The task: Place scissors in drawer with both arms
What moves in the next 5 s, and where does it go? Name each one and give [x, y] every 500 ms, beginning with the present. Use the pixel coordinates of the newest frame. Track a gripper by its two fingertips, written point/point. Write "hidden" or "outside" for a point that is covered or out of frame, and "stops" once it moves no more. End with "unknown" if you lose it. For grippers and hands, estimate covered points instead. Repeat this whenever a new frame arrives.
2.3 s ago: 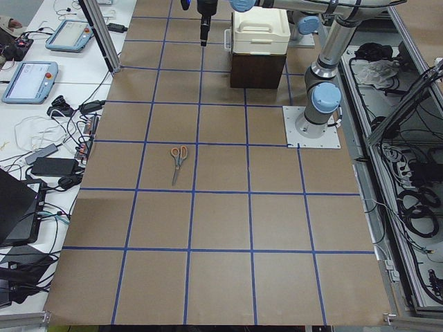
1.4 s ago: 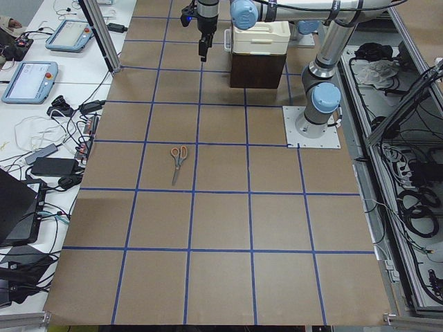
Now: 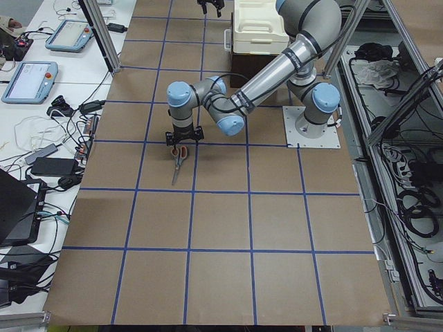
orange-handled scissors: [178, 161] [178, 161] [178, 161] [178, 161] [179, 162] [179, 161] [179, 160] [177, 150] [176, 142] [176, 136] [176, 131]
robot's left gripper: [177, 149]/[196, 145] [173, 161]/[192, 162] [169, 163]/[187, 167] [172, 161]/[189, 164] [175, 162]/[187, 165] [178, 163]/[183, 165] [178, 162]/[181, 163] [177, 155]/[179, 156] [177, 143]/[180, 144] [178, 139]/[180, 140] [178, 135]/[180, 135]
robot's right gripper: [220, 18]/[207, 15] [221, 24]/[206, 26] [224, 31]/[209, 36] [227, 35]/[212, 42] [228, 38]/[215, 44] [230, 39]/[217, 45] [230, 40]/[218, 46] [230, 40]/[219, 46] [229, 41]/[218, 47] [226, 42]/[216, 47] [221, 43]/[212, 47]

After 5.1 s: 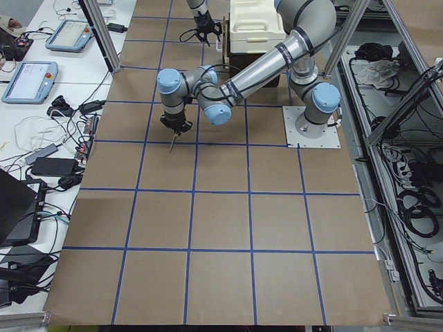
orange-handled scissors: [176, 130] [176, 130] [176, 130] [174, 129] [172, 128] [172, 128] [172, 128] [173, 126] [176, 109] [179, 93] [188, 68]
wooden drawer with white handle: [239, 46] [235, 46] [231, 46] [227, 46] [224, 46] [220, 46] [216, 46] stops
robot's left gripper: [177, 134]/[180, 135] [177, 130]/[180, 131] [178, 133]/[180, 134] [174, 132]/[176, 133] [172, 132]/[175, 132] [172, 131]/[175, 132] [173, 131]/[175, 132] [173, 131]/[176, 132] [174, 125]/[176, 126] [178, 102]/[181, 102] [185, 73]/[188, 73]
robot's right gripper: [221, 43]/[211, 47] [215, 44]/[206, 48] [211, 44]/[202, 48] [208, 45]/[198, 48] [204, 45]/[194, 48] [201, 46]/[191, 48] [196, 45]/[186, 47] [191, 45]/[182, 47] [188, 37]/[178, 38] [190, 16]/[175, 15] outside

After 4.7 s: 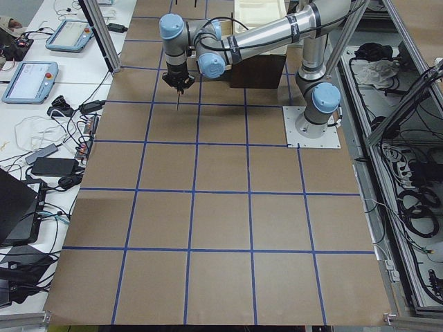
orange-handled scissors: [180, 88] [192, 58] [200, 45] [206, 43] [212, 40] [212, 42] [209, 48] stops
robot's left gripper: [180, 93]/[183, 93] [189, 64]/[192, 64] [203, 46]/[206, 45] [212, 41]/[214, 40] [212, 42]/[214, 42] [212, 44]/[222, 41] [210, 41]/[222, 37] [202, 40]/[215, 36] [193, 47]/[206, 40] [197, 48]/[205, 36] [209, 47]/[212, 33]
robot's right gripper: [195, 8]/[178, 6] outside outside outside outside outside stops

